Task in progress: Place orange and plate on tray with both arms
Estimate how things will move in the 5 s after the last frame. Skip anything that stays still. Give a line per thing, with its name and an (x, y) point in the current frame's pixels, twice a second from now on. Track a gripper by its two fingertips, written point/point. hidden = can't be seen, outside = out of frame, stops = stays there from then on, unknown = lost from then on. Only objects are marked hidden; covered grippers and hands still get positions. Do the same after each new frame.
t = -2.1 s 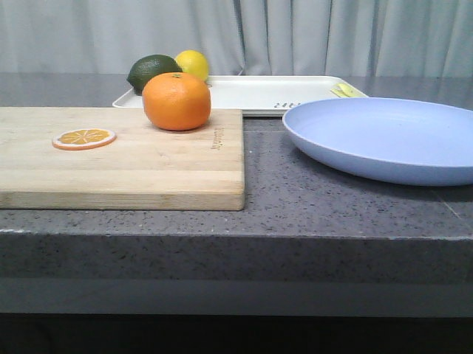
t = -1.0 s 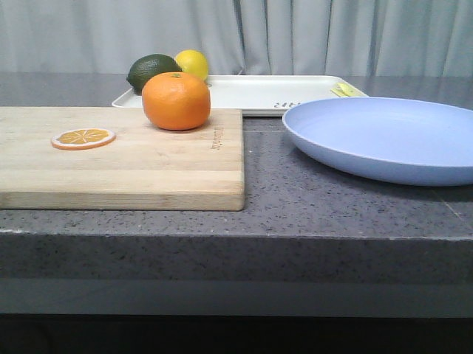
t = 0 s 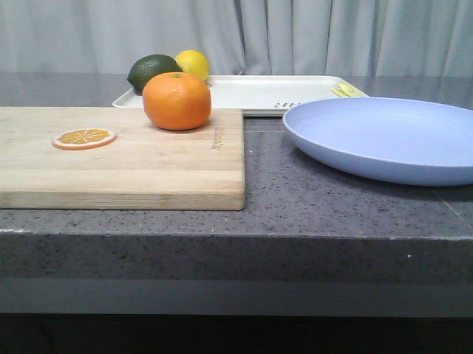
whole orange: (177, 101) (177, 101) (177, 101) (177, 101) (177, 101) (177, 101) (178, 102) (275, 59) (366, 94) (384, 116) (384, 119)
robot's left gripper: outside outside outside (69, 33)/(122, 37) (158, 77)/(210, 87) (171, 114)/(219, 125) (180, 128)/(217, 137) (264, 75)/(307, 83) (364, 110)/(414, 123) (374, 127)/(435, 143) (356, 16)/(428, 14)

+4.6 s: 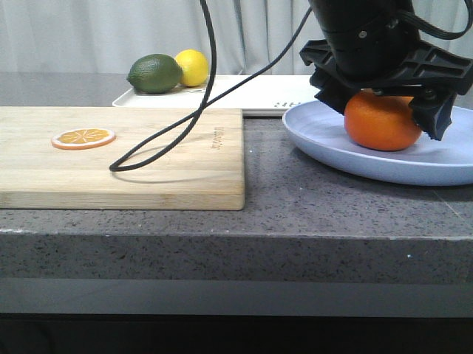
whole orange: (384, 119) (384, 119) (384, 119) (384, 119) (384, 119) (384, 119) (384, 118) (383, 118) (378, 116) (378, 121) (350, 62)
light blue plate: (404, 141) (404, 141) (404, 141) (404, 141) (404, 141) (403, 141) (403, 140) (402, 139) (398, 137) (397, 137) (365, 79)
robot's left gripper: (374, 127)/(435, 143) outside outside outside outside stops
robot's right gripper: outside outside outside outside outside outside outside (472, 137)/outside outside outside (470, 98)/outside

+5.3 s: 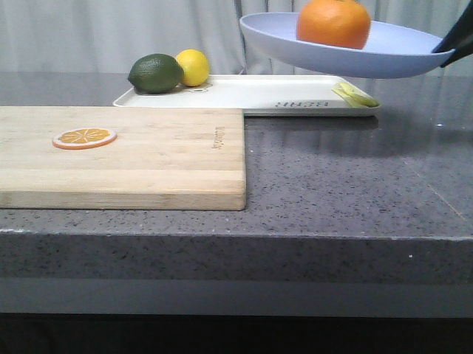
whole orange: (333, 27) (265, 49) (251, 58) (252, 73) (251, 75) stops
light blue plate: (346, 46) (274, 64) (259, 69) (261, 83) (260, 85) stops
robot's right gripper: (422, 67)/(426, 70) (335, 81)/(338, 84) (314, 86)/(317, 89) (313, 106)/(316, 108) (303, 89)/(324, 106) outside outside outside stops

